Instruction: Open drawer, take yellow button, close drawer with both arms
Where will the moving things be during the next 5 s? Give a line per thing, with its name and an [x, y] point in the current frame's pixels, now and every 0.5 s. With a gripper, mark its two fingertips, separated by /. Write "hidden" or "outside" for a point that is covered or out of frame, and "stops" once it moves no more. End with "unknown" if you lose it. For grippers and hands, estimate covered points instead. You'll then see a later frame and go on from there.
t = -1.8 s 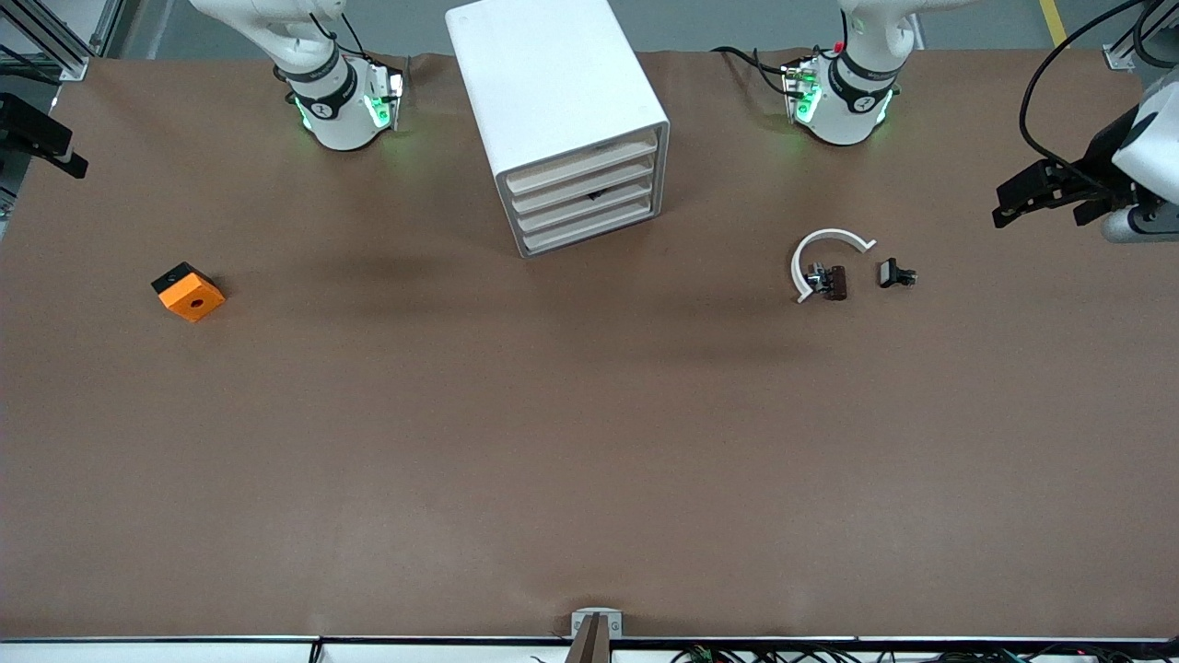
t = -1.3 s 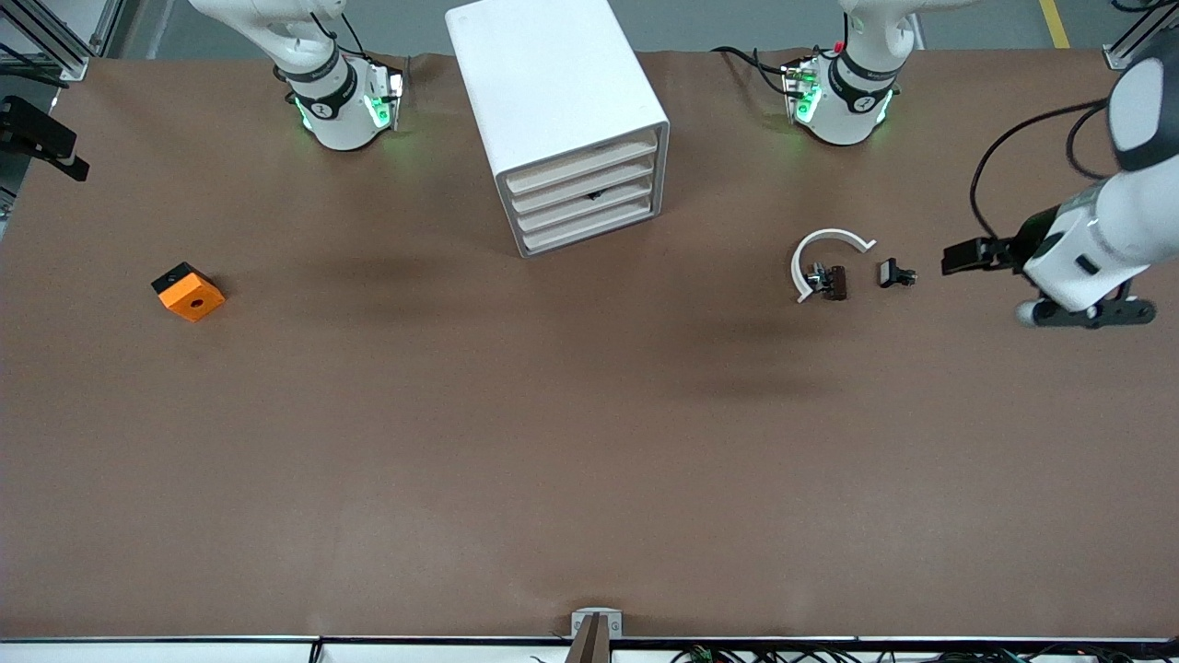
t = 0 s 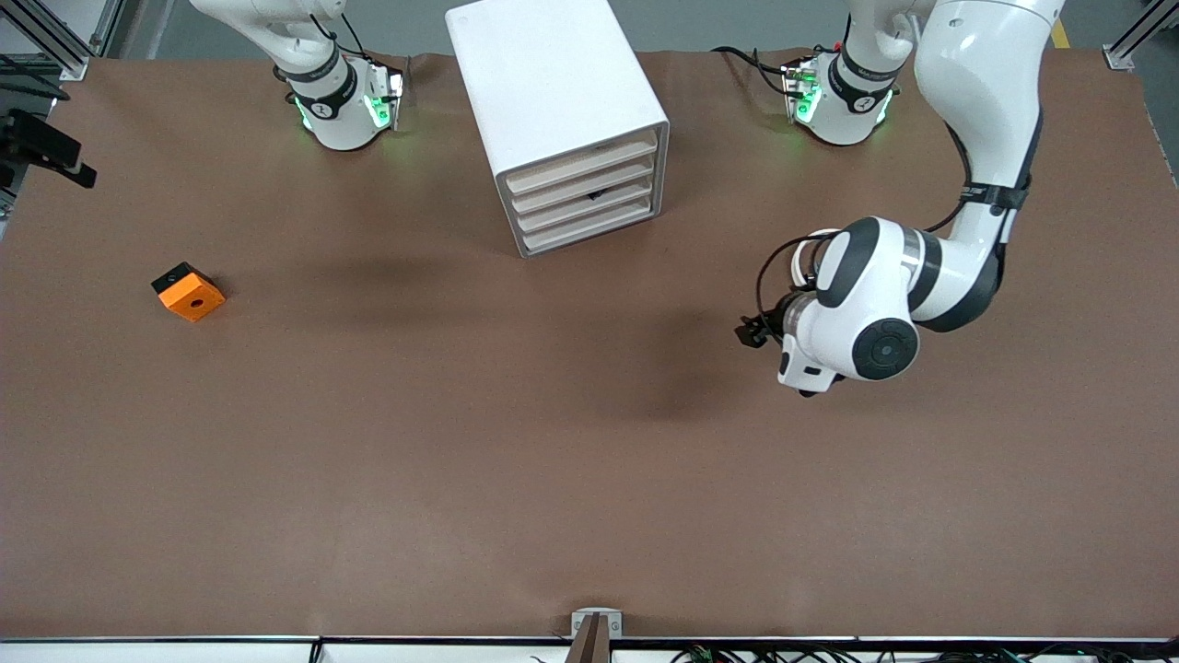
robot's left gripper: [749, 322]/[794, 294] [696, 309]/[727, 265] [684, 288]/[698, 240] [669, 246]/[679, 204] [655, 224]/[660, 195] [634, 202]/[638, 176] [634, 177]/[637, 152] [638, 164]/[640, 143] [638, 146]/[640, 136] [639, 143]/[639, 138] [646, 159]/[647, 154]
robot's right gripper: [13, 179]/[91, 180] [83, 247]/[149, 248] [82, 252]/[147, 254] [82, 254]/[146, 256] [88, 251]/[148, 264] [171, 251]/[228, 277] [295, 249]/[347, 284] [382, 256]/[430, 294] [407, 260]/[455, 298] [426, 249]/[473, 289] [459, 233]/[507, 271]

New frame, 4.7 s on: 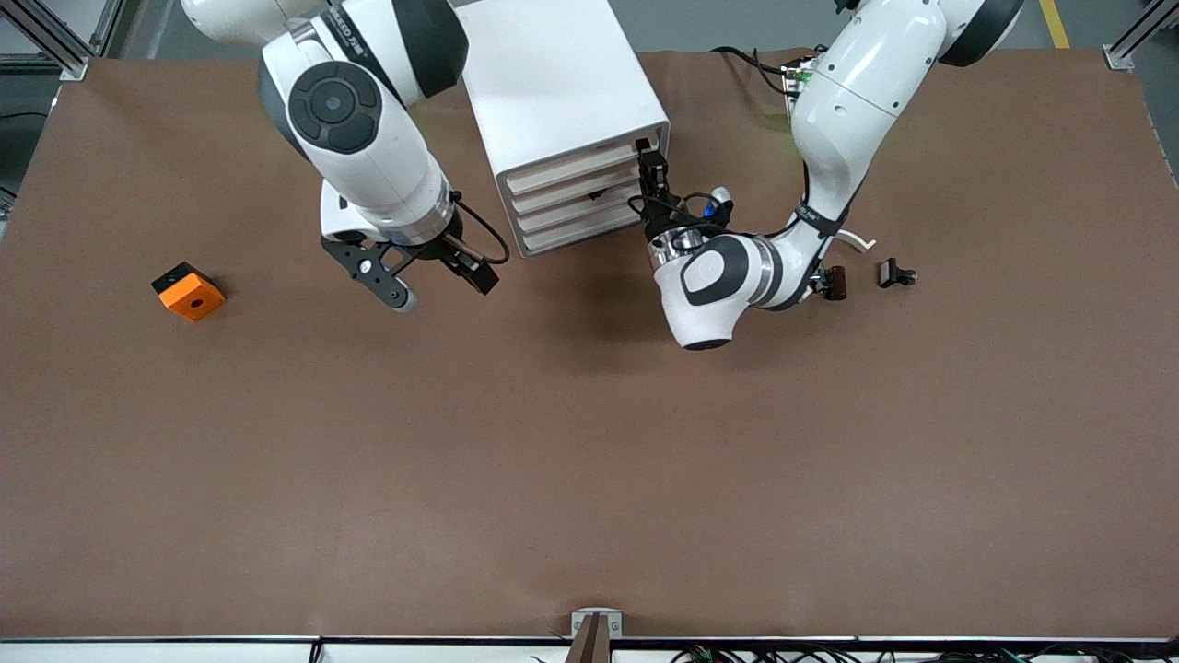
white drawer: [564, 109] [577, 144] [590, 177] [598, 198] stops
yellow button with black body: hidden [619, 153] [632, 179] [643, 197] hidden hidden hidden hidden hidden [607, 238] [487, 310]
robot's left gripper: [639, 145]/[640, 140] [652, 170]/[652, 165] [662, 205]/[663, 199] [675, 226]/[676, 219] [675, 239]/[681, 213] [678, 274]/[692, 229] [689, 279]/[720, 235] [706, 335]/[741, 297] [719, 378]/[758, 343] [721, 398]/[763, 367] [716, 397]/[763, 369]
robot's right gripper: [434, 245]/[481, 284] [485, 232]/[532, 269] [541, 214]/[587, 248] [570, 205]/[614, 239] [599, 220]/[641, 253] [612, 216]/[653, 249] [611, 211]/[652, 244] [619, 215]/[649, 238] [628, 220]/[647, 235] [602, 248]/[622, 264] [466, 336]/[490, 347]

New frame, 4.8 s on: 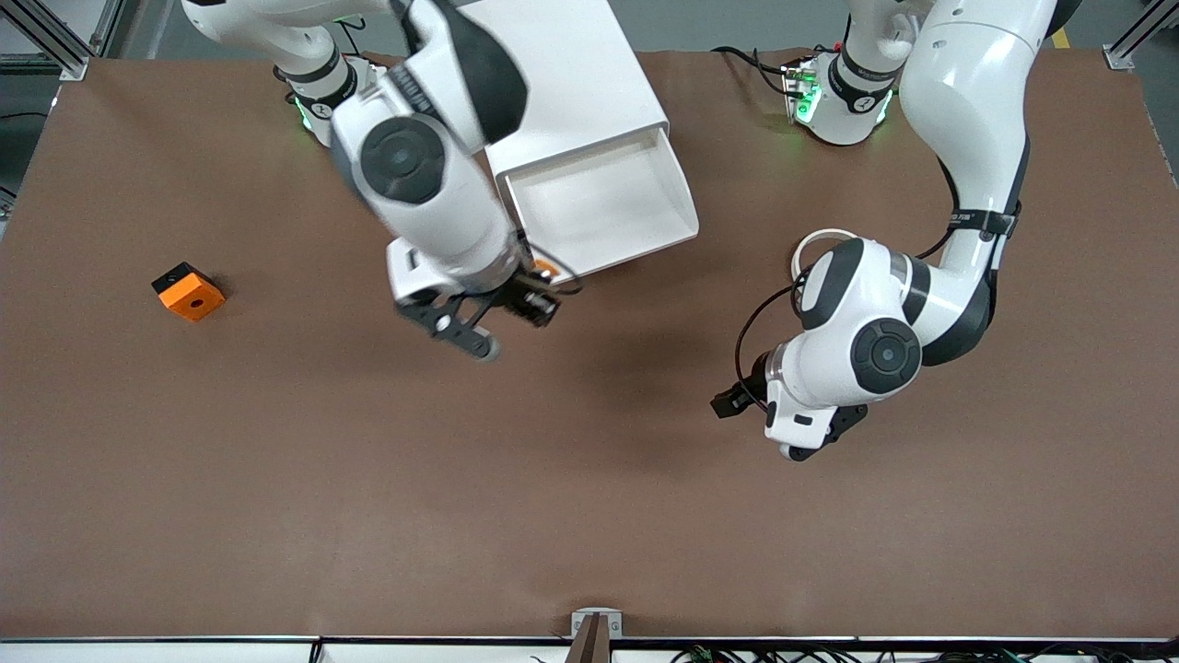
white drawer: [601, 206] [601, 206] [601, 206] [601, 206] [601, 206] [596, 196] [589, 181] [583, 163] [578, 150] [575, 139] [571, 128]
yellow button with black body: [538, 280] [390, 367] [293, 412] [263, 406] [233, 399] [221, 396] stops
robot's left gripper: [721, 400]/[765, 371] [680, 376]/[732, 354] [642, 350]/[696, 333] [612, 318]/[667, 306] [595, 292]/[649, 281] [582, 276]/[635, 263] [569, 259]/[620, 243] [562, 243]/[612, 226] [556, 233]/[605, 214] [552, 219]/[600, 200] [550, 209]/[597, 189]
robot's right gripper: [515, 306]/[539, 319] [367, 393]/[391, 402] [274, 436]/[297, 440] [209, 420]/[231, 423] [210, 416]/[232, 418] [205, 414]/[225, 415] [203, 413]/[229, 415] [182, 416]/[230, 417] [126, 400]/[182, 400] [91, 343]/[152, 345] [39, 310]/[106, 312]

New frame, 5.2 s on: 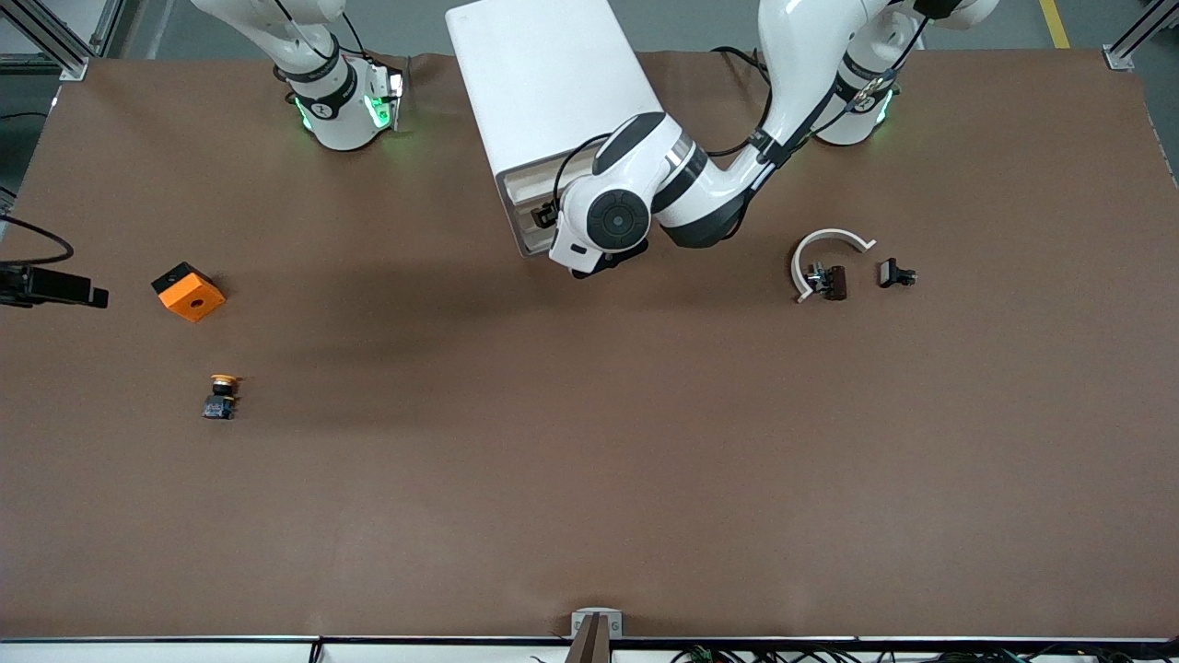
robot's left gripper: [548, 207]/[595, 186] [544, 202]/[590, 180] [541, 197]/[587, 176] [546, 206]/[592, 185] [585, 263]/[632, 243] [653, 310]/[705, 295] [774, 310]/[834, 301] [891, 273]/[955, 267] [951, 254]/[1015, 252] [955, 252]/[1019, 252] [936, 249]/[1001, 252]
robot's right gripper: [35, 299]/[104, 299] outside/[57, 228] outside/[61, 207] [14, 183]/[90, 180] [18, 184]/[94, 180] outside/[80, 185] outside/[77, 186] outside/[78, 185] [0, 185]/[81, 184] stops

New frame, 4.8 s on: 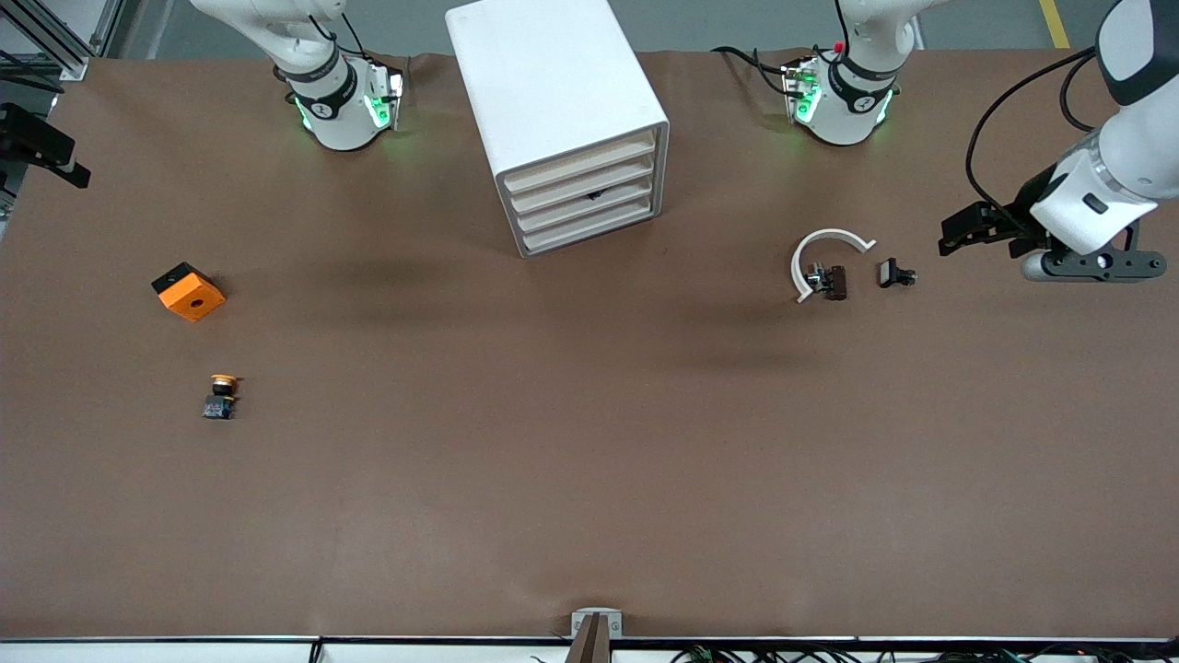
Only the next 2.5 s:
robot's left gripper: [943, 251]/[1008, 252] [941, 249]/[1005, 251] [939, 248]/[1003, 251] [944, 248]/[1009, 250] [983, 218]/[1055, 218] [990, 206]/[1064, 204]

